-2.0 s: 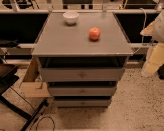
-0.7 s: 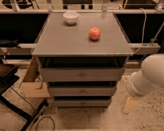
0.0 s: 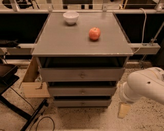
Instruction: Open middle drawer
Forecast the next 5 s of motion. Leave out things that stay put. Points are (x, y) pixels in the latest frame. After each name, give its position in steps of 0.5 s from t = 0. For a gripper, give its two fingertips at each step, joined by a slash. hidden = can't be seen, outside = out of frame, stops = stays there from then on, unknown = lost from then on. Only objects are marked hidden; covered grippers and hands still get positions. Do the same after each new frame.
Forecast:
gray wooden drawer: (83, 88) (83, 88) (83, 88) (83, 88) (83, 88) (83, 88) (83, 88) (83, 89) (83, 90) (82, 90) (82, 92)
robot gripper: (119, 85)/(120, 117) (113, 89)/(115, 118) (108, 89)/(111, 115) (104, 88)/(107, 111) (103, 85)/(105, 108) (102, 84)/(104, 105) (101, 83)/(102, 104) (103, 88)/(103, 99) (105, 92)/(105, 95) (105, 93)/(105, 96) (106, 94)/(106, 97)

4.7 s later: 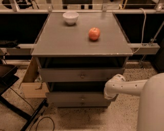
gray wooden drawer: (82, 91) (82, 92) (83, 93) (83, 94) (83, 94) (83, 94) (83, 94) (83, 94) (83, 94) (83, 94) (83, 95)
robot gripper: (105, 93)/(106, 96) (106, 94)/(106, 97) (106, 96)/(107, 99) (107, 97)/(107, 100) (107, 97)/(107, 100) (107, 97)/(107, 100) (107, 92)/(108, 105) (107, 88)/(109, 110) (106, 90)/(107, 111) (105, 93)/(106, 112) (105, 98)/(106, 110)

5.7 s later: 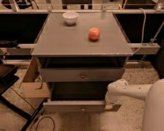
gray wooden drawer: (83, 96) (83, 98) (83, 99) (83, 100) (83, 101) stops
robot gripper: (106, 104)/(107, 108) (107, 106)/(108, 110) (108, 107)/(108, 112) (108, 109)/(109, 114) (109, 110)/(109, 116) (109, 111)/(110, 117) stops

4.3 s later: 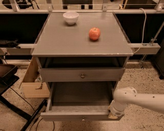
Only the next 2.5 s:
robot gripper: (109, 111)/(110, 117) (109, 111)/(110, 117) (109, 109)/(110, 119) (109, 106)/(112, 127) (109, 105)/(113, 129) (115, 103)/(123, 130)

